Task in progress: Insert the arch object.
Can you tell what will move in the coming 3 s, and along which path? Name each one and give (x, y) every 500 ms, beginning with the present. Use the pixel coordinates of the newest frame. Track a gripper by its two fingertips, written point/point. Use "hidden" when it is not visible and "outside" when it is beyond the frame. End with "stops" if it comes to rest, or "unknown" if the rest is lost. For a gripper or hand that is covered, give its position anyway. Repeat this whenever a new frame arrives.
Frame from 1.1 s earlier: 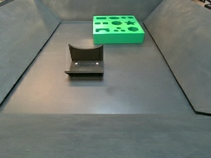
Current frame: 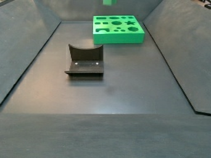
green arch-shaped peg: (110, 2) (109, 6) (110, 11) (107, 15) (105, 17) (104, 18) (102, 21)
robot gripper: outside outside (118, 8)/(116, 5) (114, 12)/(112, 10) (111, 15)/(110, 12) (110, 16)/(108, 13) (108, 20)/(107, 17)

